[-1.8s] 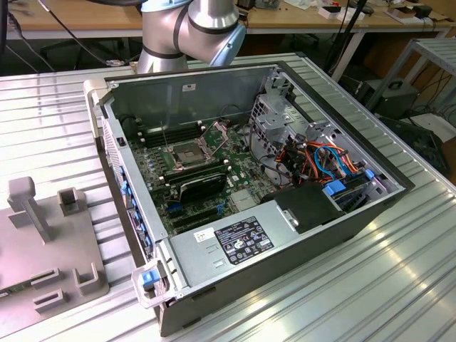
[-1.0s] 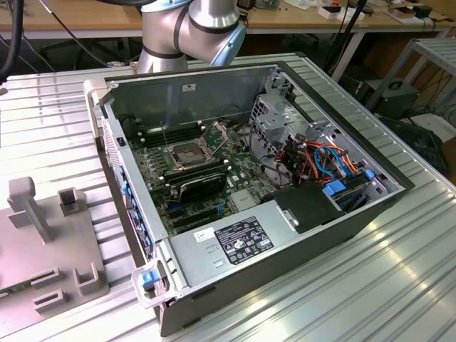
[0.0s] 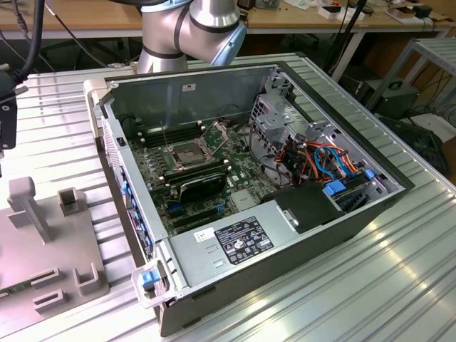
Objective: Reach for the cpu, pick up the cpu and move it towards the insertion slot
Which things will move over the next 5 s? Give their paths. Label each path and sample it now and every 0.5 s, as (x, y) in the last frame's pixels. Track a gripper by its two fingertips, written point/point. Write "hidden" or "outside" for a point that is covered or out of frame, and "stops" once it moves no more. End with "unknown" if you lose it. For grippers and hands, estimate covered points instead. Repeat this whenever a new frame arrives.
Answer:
silver square CPU: hidden hidden hidden (0, 168) (4, 167) (7, 166) (11, 165) (14, 164) stops
black two-finger gripper: outside (0, 188)/(5, 175) (0, 186)/(13, 173) (0, 185)/(21, 172) (0, 183)/(26, 171) (0, 182)/(32, 170) (0, 181)/(37, 169) (0, 180)/(42, 168) stops

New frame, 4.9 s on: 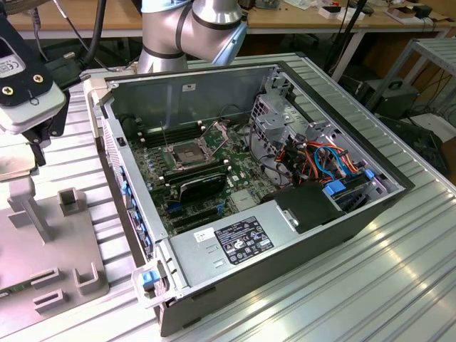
silver square CPU: (13, 161) (15, 161) (21, 160) (28, 159) (36, 157) (42, 156) (48, 155) (54, 154) (60, 152) (66, 151) (72, 151)
black two-finger gripper: (0, 177)/(41, 165) (0, 176)/(43, 164) (0, 175)/(49, 163) (3, 173)/(55, 161) (9, 172)/(63, 160) (16, 170)/(68, 159) (22, 169)/(74, 157) (29, 168)/(80, 156) (36, 167)/(85, 155) (42, 166)/(91, 154) (48, 164)/(97, 153)

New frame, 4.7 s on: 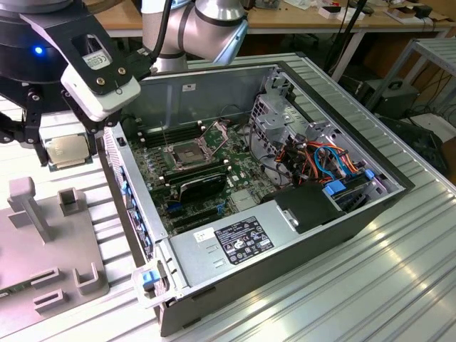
silver square CPU: (68, 151) (74, 150) (80, 149) (87, 148) (95, 146) (104, 145) (113, 143) (124, 140) (131, 139) (139, 137) (145, 136)
black two-finger gripper: (44, 165)/(93, 154) (50, 164)/(99, 153) (57, 163)/(105, 151) (65, 161)/(111, 150) (74, 159)/(119, 148) (83, 157)/(127, 146) (92, 155)/(136, 144) (104, 152)/(146, 142) (112, 150)/(154, 141) (120, 149)/(161, 139) (126, 148)/(167, 138)

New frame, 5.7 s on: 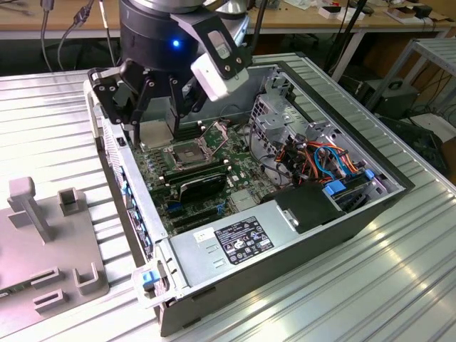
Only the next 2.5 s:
silver square CPU: (155, 134) (162, 133) (169, 131) (176, 130) (185, 128) (196, 126)
black two-finger gripper: (137, 145)/(175, 136) (144, 144)/(182, 135) (152, 143)/(189, 133) (159, 141)/(196, 132) (168, 139)/(204, 130) (180, 137)/(214, 128)

